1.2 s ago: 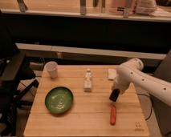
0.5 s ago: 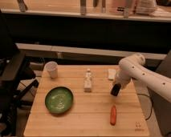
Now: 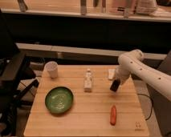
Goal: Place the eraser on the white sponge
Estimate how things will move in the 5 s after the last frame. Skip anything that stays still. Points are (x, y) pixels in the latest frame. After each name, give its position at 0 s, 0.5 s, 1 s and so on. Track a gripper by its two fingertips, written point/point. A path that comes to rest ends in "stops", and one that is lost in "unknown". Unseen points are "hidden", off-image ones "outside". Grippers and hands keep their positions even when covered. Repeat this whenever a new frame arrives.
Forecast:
black eraser: (115, 86) (115, 83) (114, 81) (114, 79) (114, 77) (114, 77) (115, 76) (115, 76) stops
robot's right gripper: (118, 83)/(117, 82) (117, 80)/(115, 80) (117, 79)/(115, 78) (116, 77)/(115, 77) (116, 76)/(115, 75) (117, 76)/(115, 75) (118, 76)/(115, 74) (118, 75)/(115, 74) stops

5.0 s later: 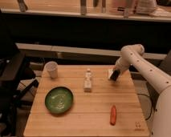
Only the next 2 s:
robot's right gripper: (118, 75)/(115, 73) (119, 75)/(115, 73) (120, 75)/(113, 71) (122, 76)/(111, 70) (122, 76)/(111, 70)

